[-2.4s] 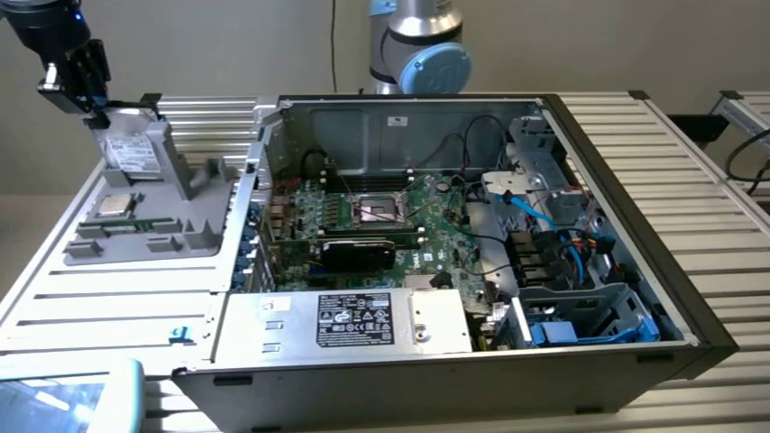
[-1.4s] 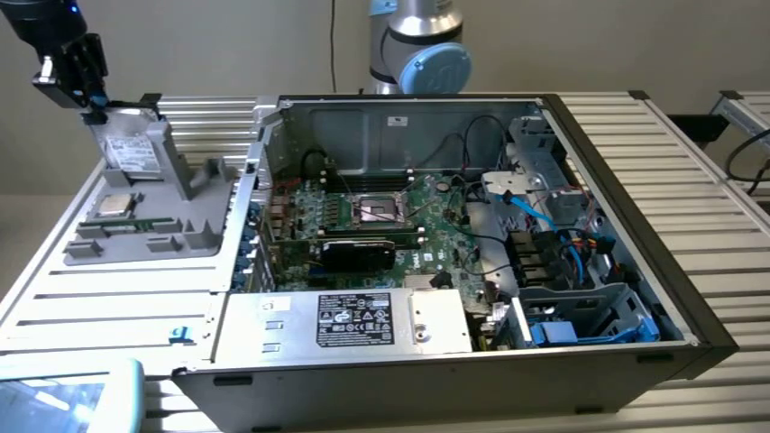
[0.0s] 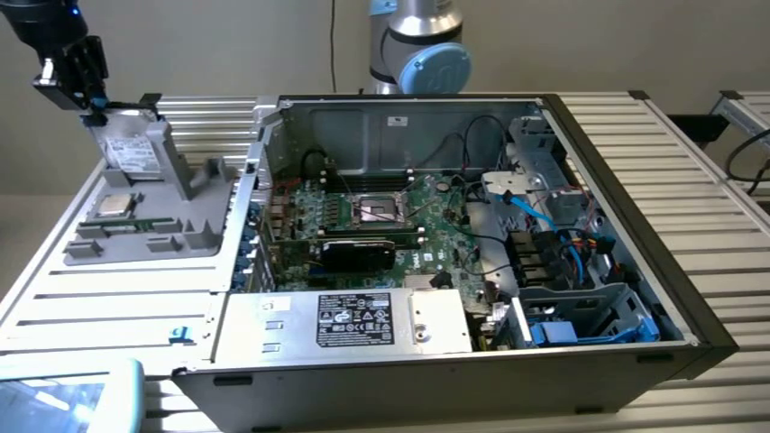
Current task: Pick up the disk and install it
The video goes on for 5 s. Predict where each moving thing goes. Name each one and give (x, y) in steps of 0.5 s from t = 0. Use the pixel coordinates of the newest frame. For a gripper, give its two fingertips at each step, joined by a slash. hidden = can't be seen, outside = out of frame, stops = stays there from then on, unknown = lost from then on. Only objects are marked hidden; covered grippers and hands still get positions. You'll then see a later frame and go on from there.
gripper: (106, 114)/(99, 125) (107, 114)/(100, 126) (107, 115)/(100, 127) (107, 115)/(100, 127) (108, 115)/(100, 127) (109, 110)/(97, 130) (110, 108)/(96, 130) (115, 107)/(101, 128) (119, 107)/(106, 128) (122, 109)/(110, 130) (126, 111)/(113, 131)

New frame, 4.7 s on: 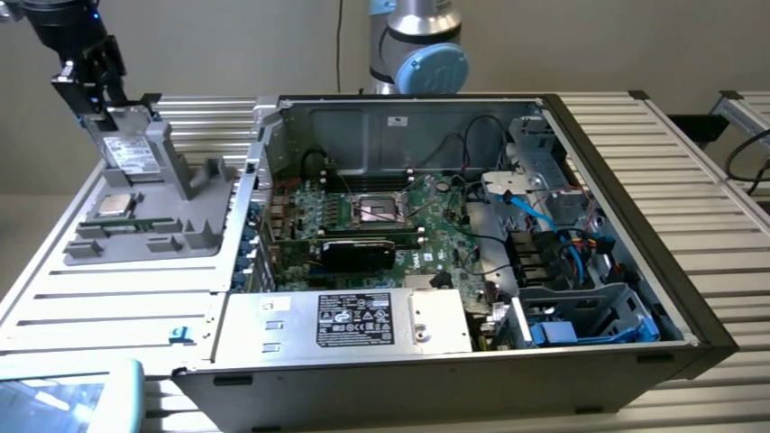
gripper: (124, 110)/(111, 130) (127, 111)/(115, 131) (129, 111)/(117, 132) (131, 115)/(120, 135) (131, 116)/(120, 136) (132, 118)/(121, 138) (131, 122)/(123, 137) (130, 125)/(125, 135) (128, 120)/(122, 131) (124, 113)/(118, 123) (124, 112)/(118, 122)

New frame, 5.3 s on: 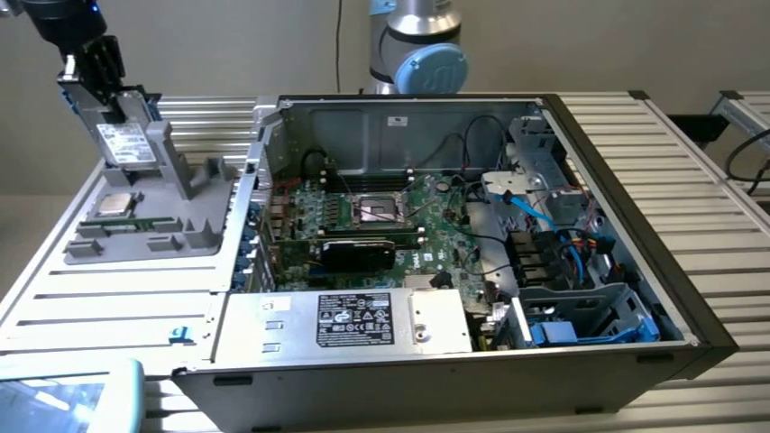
gripper: (124, 112)/(118, 122) (125, 110)/(117, 124) (125, 106)/(114, 126) (118, 97)/(106, 117) (108, 94)/(95, 113) (98, 97)/(85, 116) (101, 102)/(88, 122) (102, 108)/(89, 128) (102, 113)/(89, 133) stops

